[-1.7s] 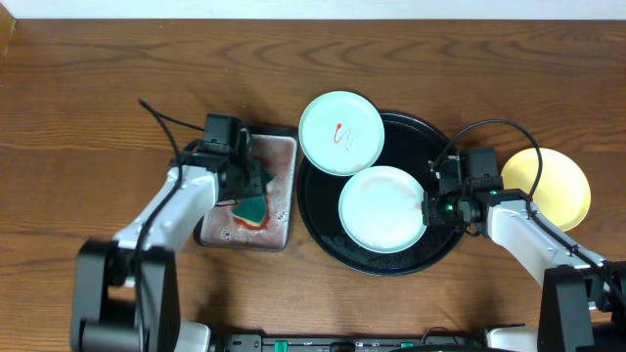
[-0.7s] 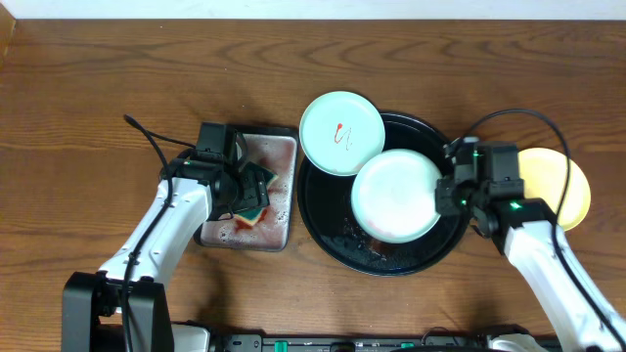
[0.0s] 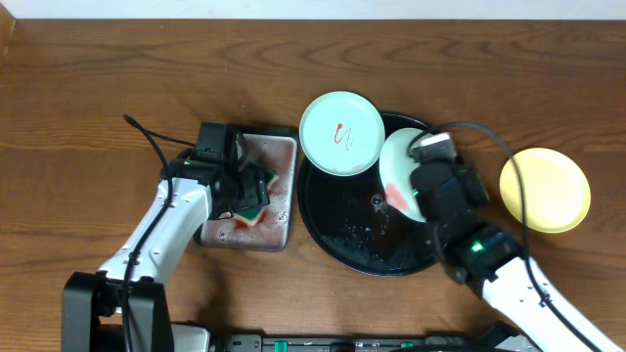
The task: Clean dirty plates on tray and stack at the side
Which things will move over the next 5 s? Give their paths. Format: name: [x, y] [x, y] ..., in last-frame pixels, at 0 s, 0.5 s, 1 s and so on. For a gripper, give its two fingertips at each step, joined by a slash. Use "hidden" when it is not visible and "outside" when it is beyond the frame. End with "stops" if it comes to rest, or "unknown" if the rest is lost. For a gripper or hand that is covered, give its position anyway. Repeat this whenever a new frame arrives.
mint green plate: [419, 176] [413, 166] [411, 160] [414, 154] [483, 161] [528, 171] [538, 182] [546, 189] stops
mint green plate: [341, 133] [341, 133] [341, 133] [341, 133] [341, 133] [341, 133] [341, 133] [341, 133] [341, 133] [341, 133] [351, 149]
robot's right gripper: [451, 162]/[451, 162] [426, 150]/[426, 150] [429, 146]/[429, 146] [438, 142]/[438, 142] [527, 156]/[527, 156] [577, 194]/[577, 194] [567, 190]/[577, 203] [476, 158]/[489, 163] [413, 118]/[431, 114] [379, 127]/[390, 124] [384, 136]/[384, 136]

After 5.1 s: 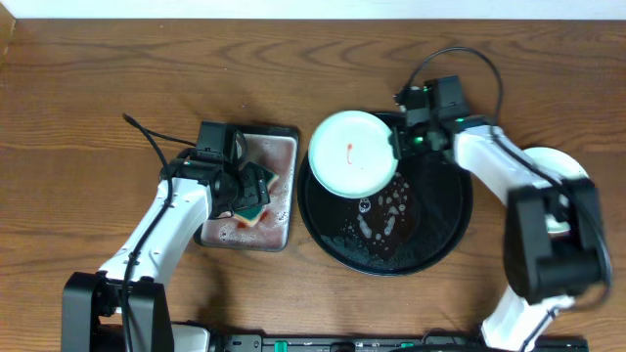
mint green plate: [353, 154] [375, 186] [374, 192] stops
green and yellow sponge: [253, 195] [253, 195] [253, 195] [251, 197] [249, 200] [253, 200] [260, 193] [258, 160] [254, 139] [241, 136] [236, 135]
robot's left gripper: [230, 201]/[266, 193] [232, 190]/[267, 182] [235, 187]/[267, 184] [252, 197]/[254, 197] [237, 200]/[264, 194] [248, 202]/[258, 200] [260, 200]/[262, 199] [260, 157]/[263, 157] [257, 142]/[259, 142] [237, 137]/[239, 135] [238, 137]/[239, 136]
robot's right gripper: [391, 140]/[391, 140] [414, 173]/[414, 173] [413, 182]/[413, 182] stops

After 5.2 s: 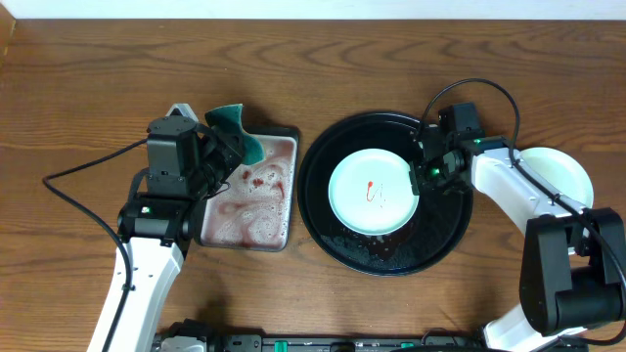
green and yellow sponge: [236, 135] [236, 135] [247, 180] [290, 193] [353, 184] [381, 197] [378, 197] [380, 193] [368, 193] [372, 193] [352, 186]
robot's left gripper: [238, 137]/[239, 135] [238, 137]/[239, 136] [258, 179]/[260, 178] [268, 164]/[271, 164] [353, 176]/[356, 176] [388, 199]/[390, 199] [352, 192]/[355, 192] [388, 199]/[391, 199] [346, 182]/[349, 182] [368, 193]/[370, 193] [346, 185]/[348, 186]

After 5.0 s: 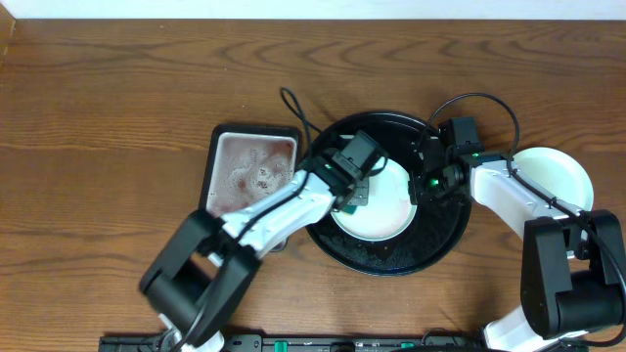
mint green plate: [373, 198] [372, 198] [370, 198] [367, 199] [367, 198] [381, 176] [396, 170] [379, 163] [382, 156] [386, 149] [392, 143]
green and yellow sponge: [355, 188] [297, 176] [262, 176] [260, 181] [258, 186] stops
robot's left gripper: [347, 187]/[350, 187] [282, 165]/[284, 165] [245, 184]/[270, 180] [234, 181]/[268, 176] [231, 192]/[265, 187] [231, 190]/[266, 184] stops
robot's right gripper: [411, 192]/[411, 192] [411, 193]/[411, 193] [411, 193]/[411, 193] [408, 193]/[412, 193] [400, 193]/[400, 193] [422, 169]/[422, 169] [438, 156]/[438, 156] [410, 150]/[410, 150] [412, 142]/[412, 142] [417, 140]/[417, 140] [418, 138]/[418, 138]

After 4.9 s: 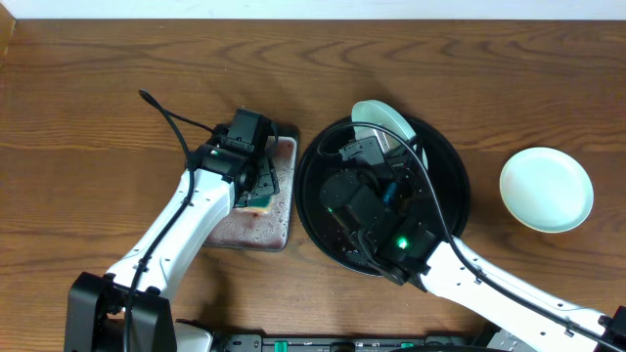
mint green plate: [390, 144] [412, 139] [461, 153] [509, 173] [547, 189] stops
robot's left gripper: [232, 187]/[267, 181] [232, 187]/[267, 181] [232, 187]/[267, 181] [232, 187]/[267, 181] [232, 187]/[267, 181] [205, 209]/[242, 197] [198, 238]/[236, 226] [185, 232]/[226, 221] stops
robot's right gripper: [417, 139]/[417, 139] [445, 142]/[445, 142] [533, 172]/[533, 172] [571, 221]/[572, 222] [519, 164]/[533, 181] [431, 200]/[461, 203] [430, 210]/[476, 208] [439, 218]/[491, 214] [439, 231]/[491, 227] [445, 231]/[497, 228] [464, 198]/[519, 196]

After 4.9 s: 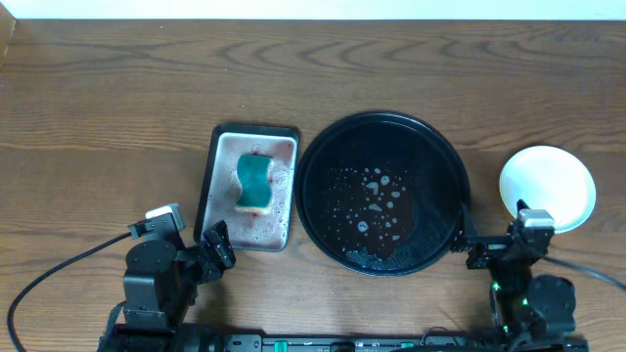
robot's left gripper: [184, 234]/[226, 223] [184, 234]/[226, 223] [184, 234]/[226, 223] [184, 234]/[226, 223] [183, 226]/[225, 219] [193, 197]/[238, 203] stops
robot's right gripper: [462, 203]/[516, 202] [454, 202]/[506, 200] stops

